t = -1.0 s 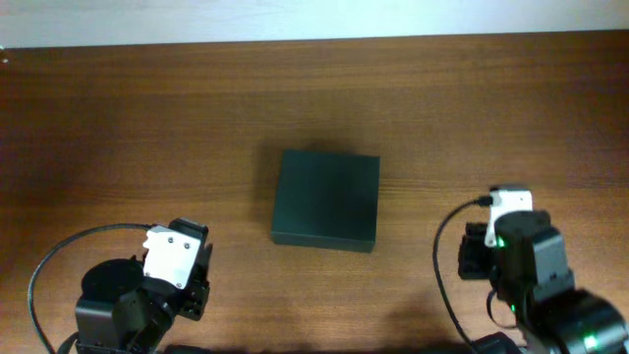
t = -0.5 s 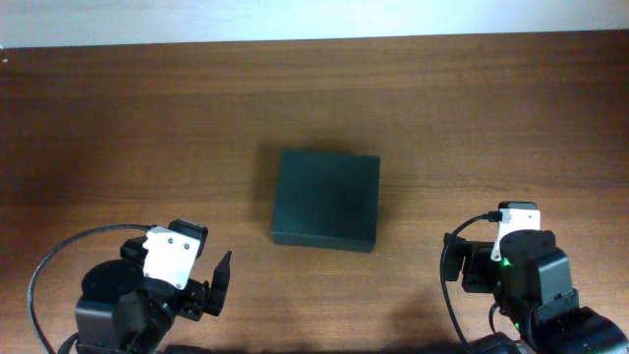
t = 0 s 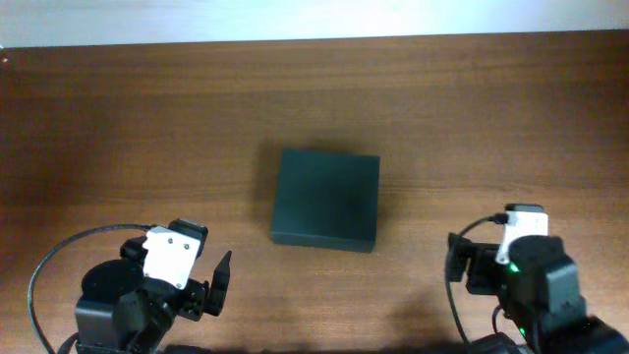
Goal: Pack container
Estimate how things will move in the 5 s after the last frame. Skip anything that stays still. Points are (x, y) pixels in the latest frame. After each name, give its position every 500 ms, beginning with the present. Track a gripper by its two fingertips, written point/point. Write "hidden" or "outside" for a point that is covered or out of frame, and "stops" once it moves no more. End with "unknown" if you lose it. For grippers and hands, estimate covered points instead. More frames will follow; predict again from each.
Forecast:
robot's left gripper: (170, 233)/(229, 254) (170, 234)/(230, 254) (170, 234)/(230, 254) (170, 234)/(230, 254) (170, 234)/(230, 254) (143, 194)/(211, 205) (172, 214)/(227, 220) (153, 222)/(208, 216) stops
robot's right gripper: (452, 237)/(508, 240) (503, 213)/(558, 226) (466, 206)/(517, 215) (460, 207)/(512, 213) stops

